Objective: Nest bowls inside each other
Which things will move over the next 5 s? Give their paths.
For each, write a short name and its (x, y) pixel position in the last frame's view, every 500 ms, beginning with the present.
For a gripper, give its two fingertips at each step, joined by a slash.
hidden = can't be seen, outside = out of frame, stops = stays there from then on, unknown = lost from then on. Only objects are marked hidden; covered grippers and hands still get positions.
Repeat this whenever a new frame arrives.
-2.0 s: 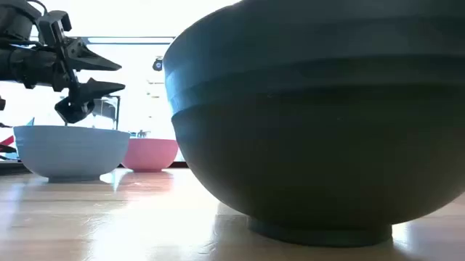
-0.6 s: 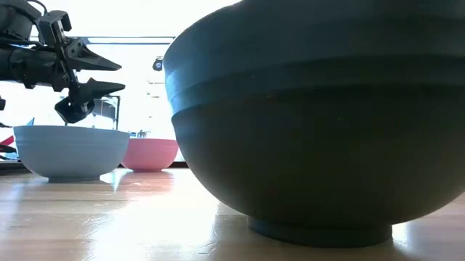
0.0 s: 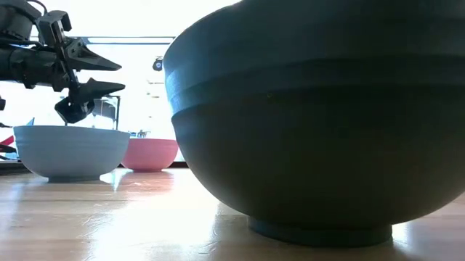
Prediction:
robot's left gripper: (123, 93)/(121, 79) (123, 93)/(121, 79) (123, 94)/(122, 80) (100, 65)/(99, 51) (101, 35)/(98, 20) outside (181, 18)/(186, 14) (144, 21)/(147, 13) (135, 25)/(137, 13) (145, 35)/(148, 24) (155, 32)/(159, 20)
robot's right gripper: (352, 42)/(352, 42) (360, 16)/(360, 16) (370, 7)/(370, 7) (381, 9)/(381, 9) outside outside (336, 52)/(336, 53) (329, 106)/(332, 107) (328, 133)/(332, 133) (332, 144)/(333, 144) (338, 118)/(338, 118)

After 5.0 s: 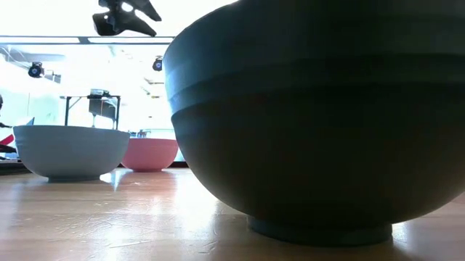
robot's left gripper: (155, 32)/(159, 20) (165, 38)/(171, 26) (130, 44)/(135, 33) (109, 56)/(114, 48) (109, 80)/(114, 73) (120, 74)/(125, 66) stops
robot's right gripper: (338, 118)/(338, 118) outside outside (241, 1)/(241, 1) (269, 30)/(269, 30) (266, 76)/(266, 76) (270, 94)/(270, 94) (272, 107)/(272, 107) (265, 80)/(261, 84) (248, 63)/(248, 64) (255, 85)/(255, 85)

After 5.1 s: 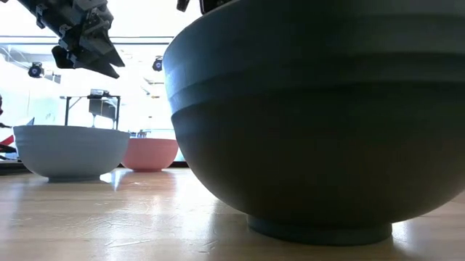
pink bowl: (148, 154) (148, 154) (148, 154) (148, 154) (148, 154) (148, 154) (153, 135) (161, 106) hidden hidden hidden
robot's left gripper: (119, 74)/(124, 65) (119, 74)/(124, 66) (122, 84)/(127, 76) (159, 106)/(166, 101) (167, 126)/(174, 124) (159, 144)/(164, 143) (151, 136)/(151, 136) (170, 45)/(170, 45) (206, 17)/(206, 17) (228, 61)/(228, 61) (227, 83)/(227, 83)
robot's right gripper: (251, 81)/(251, 81) (251, 85)/(251, 85) outside outside outside outside (332, 2)/(332, 2) (323, 6)/(323, 6) outside outside outside

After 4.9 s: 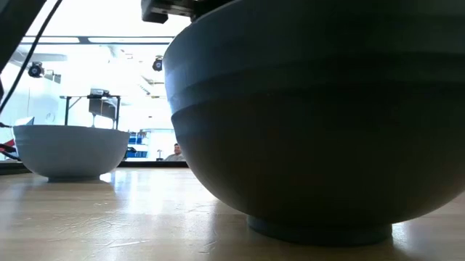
robot's left gripper: (226, 82)/(226, 82) (220, 101)/(220, 101) (222, 100)/(210, 99) (238, 68)/(221, 67) (235, 85)/(221, 83) (240, 68)/(231, 67) (203, 62)/(202, 58) (99, 73)/(101, 67) (41, 115)/(48, 112) (43, 135)/(49, 134) (54, 145)/(56, 144)
robot's right gripper: outside (364, 1)/(364, 1) (364, 1)/(364, 1) (364, 1)/(364, 1) (364, 1)/(364, 1) (363, 2)/(363, 2) (344, 8)/(344, 8) (306, 14)/(306, 14) (286, 19)/(286, 19) (285, 11)/(285, 11) (285, 10)/(285, 10)

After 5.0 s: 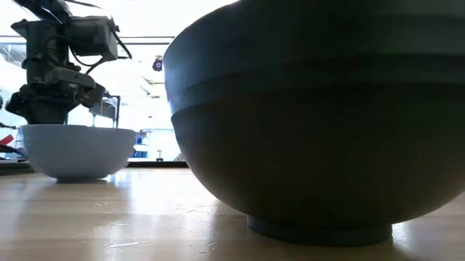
light gray bowl: (78, 152) (111, 77) (198, 27) (243, 22) hidden hidden hidden hidden hidden hidden hidden
robot's left gripper: (54, 145)/(56, 144) (106, 96)/(106, 96) (194, 42)/(194, 42) (243, 65)/(243, 65) (245, 91)/(245, 91) (243, 99)/(243, 99) (235, 112)/(235, 112) (236, 114)/(239, 111) (231, 93)/(237, 85) (204, 66)/(205, 59) (179, 54)/(183, 35)
robot's right gripper: (285, 10)/(285, 10) (285, 10)/(285, 10) (292, 11)/(292, 11) (341, 8)/(341, 8) (347, 8)/(347, 8) (350, 13)/(350, 13) (349, 15)/(349, 15) (349, 15)/(349, 15) (343, 10)/(343, 10) (296, 26)/(296, 26) (260, 77)/(260, 82)

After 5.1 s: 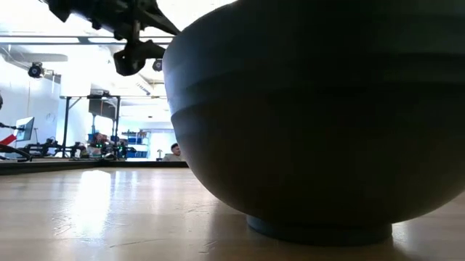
teal bowl: hidden hidden hidden hidden hidden hidden hidden (246, 20) (253, 25) (248, 30) hidden
robot's left gripper: (175, 52)/(178, 33) (173, 50)/(175, 30) (168, 60)/(171, 41) (168, 59)/(170, 40) (168, 61)/(170, 43) (157, 29)/(154, 7) (122, 48)/(118, 29) (127, 30)/(125, 8) (134, 34)/(131, 12) (128, 30)/(121, 7) (122, 30)/(114, 6)
robot's right gripper: (255, 83)/(255, 88) (250, 135)/(249, 135) (254, 153)/(254, 152) (259, 84)/(259, 85) outside outside outside outside outside (228, 23)/(228, 23) (244, 55)/(244, 55)

